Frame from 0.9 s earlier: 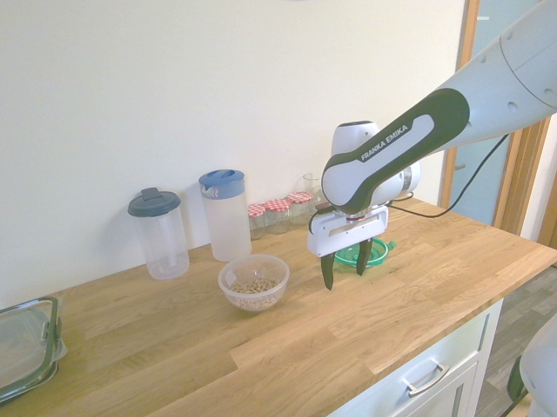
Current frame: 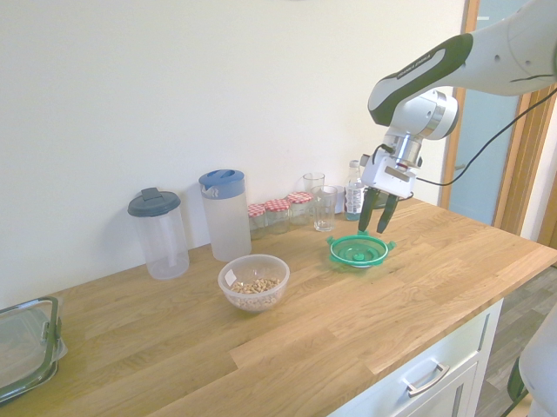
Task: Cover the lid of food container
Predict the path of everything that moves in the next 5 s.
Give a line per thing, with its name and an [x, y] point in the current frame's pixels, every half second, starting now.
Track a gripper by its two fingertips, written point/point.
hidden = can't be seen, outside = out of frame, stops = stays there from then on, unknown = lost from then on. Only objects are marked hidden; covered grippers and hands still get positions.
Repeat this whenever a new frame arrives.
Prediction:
green container lid: [359, 251] [359, 251] [359, 251] [358, 252] [356, 253] [356, 254] [355, 254] [370, 242] [373, 226] [360, 211] [346, 196]
robot gripper: [361, 231]/[379, 233] [381, 220]/[396, 230] [376, 225]/[389, 236] [367, 233]/[379, 243] [358, 241]/[369, 250] [362, 249]/[369, 251] [366, 252]/[371, 252] [383, 238]/[387, 237] [385, 219]/[389, 216] [368, 199]/[372, 195] [351, 179]/[355, 173]

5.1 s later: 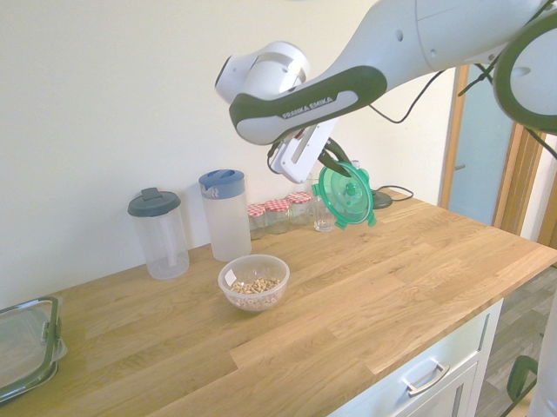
green container lid: [345, 194] [322, 197] [286, 218] [273, 231] [267, 240] [262, 247] [258, 255] [255, 262] [253, 268] [252, 274] [252, 274]
robot gripper: [349, 176]/[352, 170] [319, 184]/[323, 177] [275, 205]/[282, 196] [258, 221]/[265, 212] [251, 234]/[258, 225] [247, 245]/[253, 236] [242, 257]/[248, 248] [230, 260]/[243, 243] [216, 261]/[236, 233] [202, 260]/[231, 223] [212, 233]/[249, 212]

